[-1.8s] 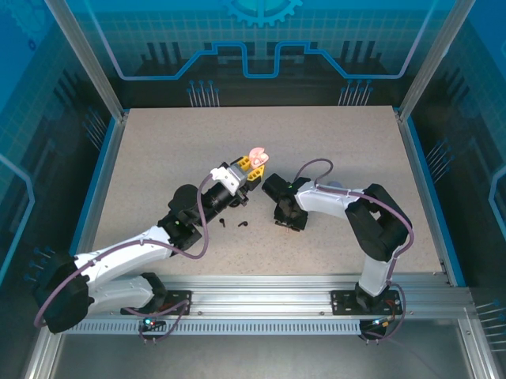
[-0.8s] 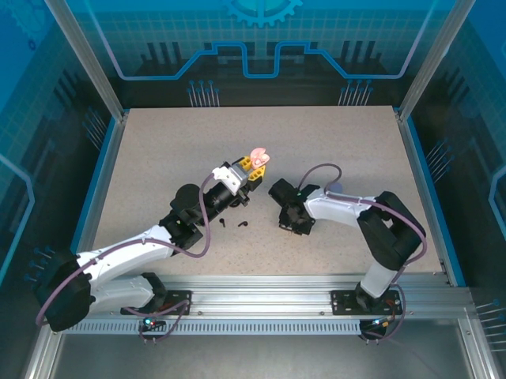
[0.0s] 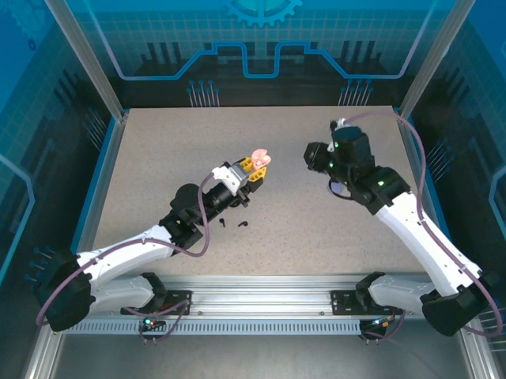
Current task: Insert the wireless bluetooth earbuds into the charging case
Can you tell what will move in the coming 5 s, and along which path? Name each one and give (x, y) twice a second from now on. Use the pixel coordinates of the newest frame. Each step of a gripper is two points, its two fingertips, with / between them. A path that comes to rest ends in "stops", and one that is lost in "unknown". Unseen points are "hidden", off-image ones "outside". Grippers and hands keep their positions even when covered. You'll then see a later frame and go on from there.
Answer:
pink charging case: (260, 159) (266, 156) (267, 156) (268, 156) (269, 156) (270, 158) (270, 158) (269, 157) (270, 158) (274, 160) (281, 165)
robot's left gripper: (259, 161)/(264, 166) (265, 158)/(270, 163) (268, 157)/(273, 162) (268, 157)/(273, 162) (269, 158)/(273, 163) (269, 160)/(274, 165) (270, 160)/(274, 165) (269, 159)/(274, 164) (269, 157)/(273, 162) (271, 163)/(275, 168) (275, 169)/(279, 174)
robot's right gripper: (309, 149)/(314, 151) (293, 135)/(298, 135) (277, 146)/(281, 145) (274, 147)/(279, 145) (273, 148)/(276, 147) (273, 151)/(276, 150) (274, 154)/(277, 153) (271, 152)/(282, 149) (287, 134)/(305, 133) (271, 135)/(287, 135) (279, 156)/(294, 155)

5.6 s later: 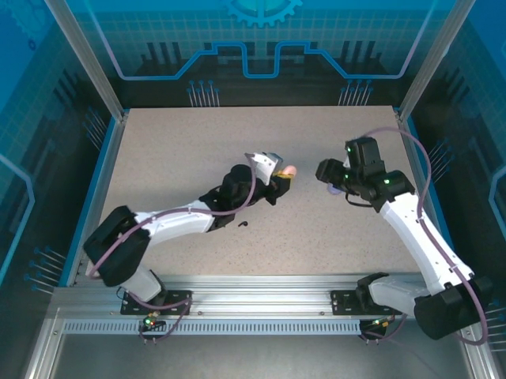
pink charging case: (289, 171) hidden hidden hidden hidden (311, 192) (311, 192) hidden hidden hidden hidden
robot's left gripper: (286, 174)/(290, 176) (307, 182)/(311, 182) (315, 191)/(319, 190) (310, 193)/(320, 190) (282, 176)/(299, 172) (222, 166)/(245, 159) (179, 173)/(199, 158) (166, 184)/(184, 166) stops
robot's right gripper: (321, 171)/(337, 177) (338, 188)/(353, 196) (339, 187)/(355, 196) (339, 182)/(355, 191) (335, 180)/(352, 190) (291, 185)/(310, 189) (243, 187)/(263, 186) (229, 199)/(249, 196) (226, 201)/(245, 199) (225, 201)/(244, 198) (223, 204)/(240, 197)

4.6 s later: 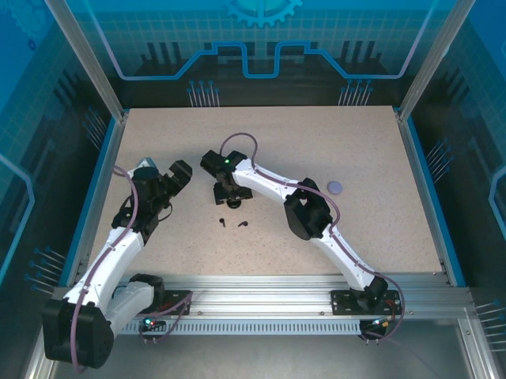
black charging case: (234, 202) (234, 202) (242, 205) (279, 210) (278, 213) stops
robot's left gripper: (167, 185)/(184, 166) (169, 184)/(186, 166) (173, 185)/(190, 167) (180, 181)/(196, 164) (184, 180)/(200, 164) (188, 175)/(205, 160) (190, 174)/(208, 160) (194, 174)/(212, 161) (196, 173)/(214, 160) stops
robot's right gripper: (224, 201)/(243, 198) (224, 205)/(240, 197) (235, 205)/(246, 201) (276, 207)/(287, 209) (273, 207)/(293, 213) (266, 203)/(286, 196) (270, 214)/(287, 204) (271, 215)/(286, 207) (271, 215)/(285, 208) stops

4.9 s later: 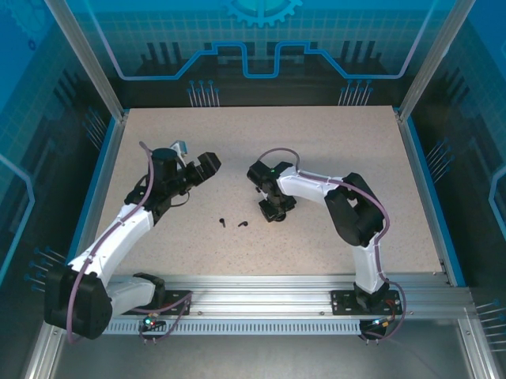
black charging case: (279, 216) (283, 210) (280, 185) (268, 175) (263, 173) (263, 172) (263, 171) (265, 172) (272, 168) stops
robot's left gripper: (199, 173)/(217, 161) (206, 172)/(224, 161) (231, 186)/(248, 181) (247, 186)/(259, 184) (255, 178)/(264, 176) (258, 174)/(265, 172) (261, 172)/(263, 171) (262, 173)/(265, 173) (269, 168)/(271, 169) stops
robot's right gripper: (273, 218)/(283, 211) (277, 209)/(288, 207) (275, 179)/(285, 185) (265, 169)/(272, 178) (261, 166)/(268, 175) (260, 167)/(267, 176) (261, 166)/(267, 175) (274, 147)/(285, 163) (289, 164)/(301, 170) (281, 170)/(291, 172) (281, 169)/(290, 172)

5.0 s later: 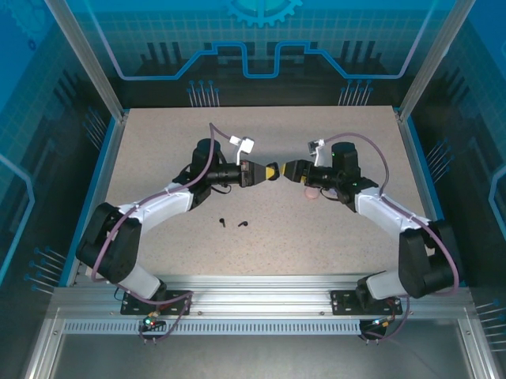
black charging case: (272, 171) (273, 171) (274, 171) (273, 170) (272, 169) (274, 157) (274, 158) (268, 163) (262, 167) stops
robot's left gripper: (270, 171)/(272, 172) (272, 170)/(274, 171) (272, 170)/(274, 171) (272, 170)/(274, 171) (272, 169)/(273, 170) (265, 166)/(274, 172) (247, 154)/(259, 163) (252, 165)/(260, 171) (257, 167)/(261, 171) (260, 168)/(263, 171) (261, 168)/(263, 170)
robot's right gripper: (281, 169)/(291, 172) (289, 172)/(298, 174) (284, 174)/(291, 174) (279, 171)/(286, 171) (278, 171)/(279, 170) (280, 159)/(280, 159) (285, 155)/(285, 155) (273, 156)/(273, 156) (268, 162)/(268, 162) stops

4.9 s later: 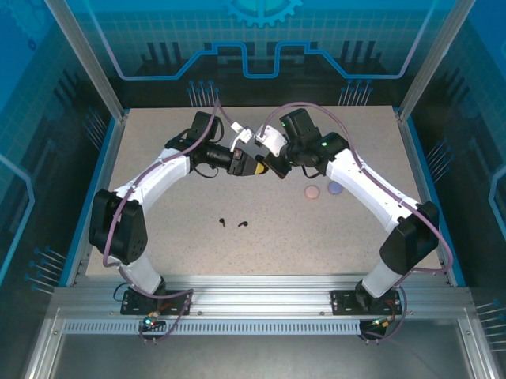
black charging case: (262, 166) (262, 166) (258, 164) (248, 159) (238, 154) (223, 145) (210, 136) (203, 134) (200, 134) stops
robot's left gripper: (261, 168)/(263, 170) (261, 169)/(263, 171) (257, 169)/(259, 171) (242, 171)/(245, 175) (236, 155)/(241, 160) (224, 147)/(229, 150) (210, 138)/(216, 140) (202, 135)/(208, 137) (201, 136)/(207, 138) stops
robot's right gripper: (267, 160)/(267, 160) (268, 161)/(268, 161) (267, 159)/(275, 150) (288, 162)/(304, 158) (284, 186)/(300, 187) (265, 199)/(280, 200) (240, 216)/(255, 218) (232, 224)/(246, 226) (233, 221)/(246, 223) (238, 220)/(250, 221) (241, 221)/(250, 220)

